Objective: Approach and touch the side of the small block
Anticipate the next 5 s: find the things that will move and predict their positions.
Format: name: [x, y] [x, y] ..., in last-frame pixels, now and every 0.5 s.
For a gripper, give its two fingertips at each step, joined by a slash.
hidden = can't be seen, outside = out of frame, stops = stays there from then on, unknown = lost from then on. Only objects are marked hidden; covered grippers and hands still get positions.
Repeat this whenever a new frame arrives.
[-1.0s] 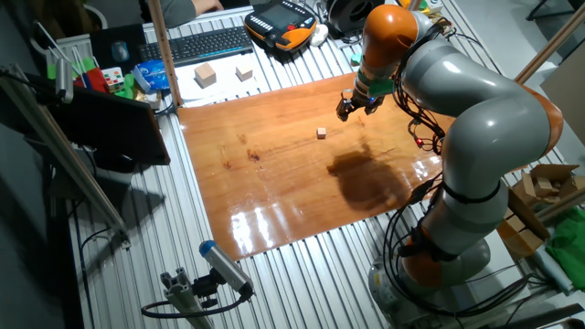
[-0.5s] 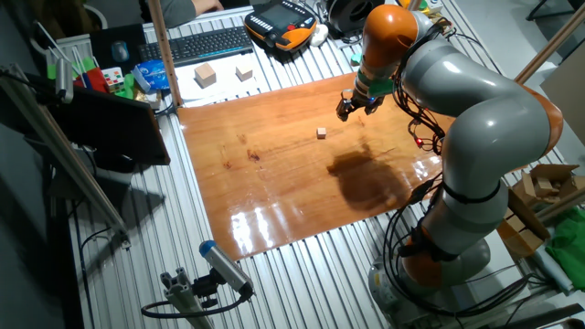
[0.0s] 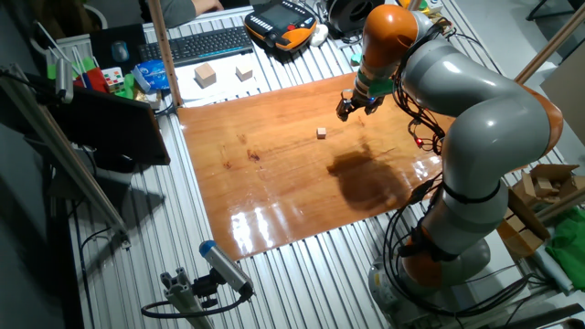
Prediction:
gripper: [343, 118]/[366, 113] [346, 120]/[362, 114] [352, 120]/[357, 117] [354, 118]/[354, 118] [354, 118]/[354, 118] [354, 118]/[354, 118] [354, 118]/[354, 118] [353, 119]/[353, 119] [352, 118]/[352, 118] [344, 116]/[344, 116] [338, 118]/[338, 118]

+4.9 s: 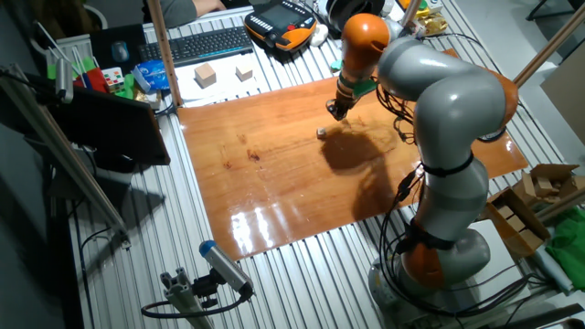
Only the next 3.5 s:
gripper: [338, 117]/[338, 117] [336, 120]/[336, 120] [333, 124]/[333, 124] [332, 127]/[332, 127] [329, 130]/[329, 130] [328, 129]/[328, 129] [332, 123]/[332, 123] [334, 122]/[334, 122]

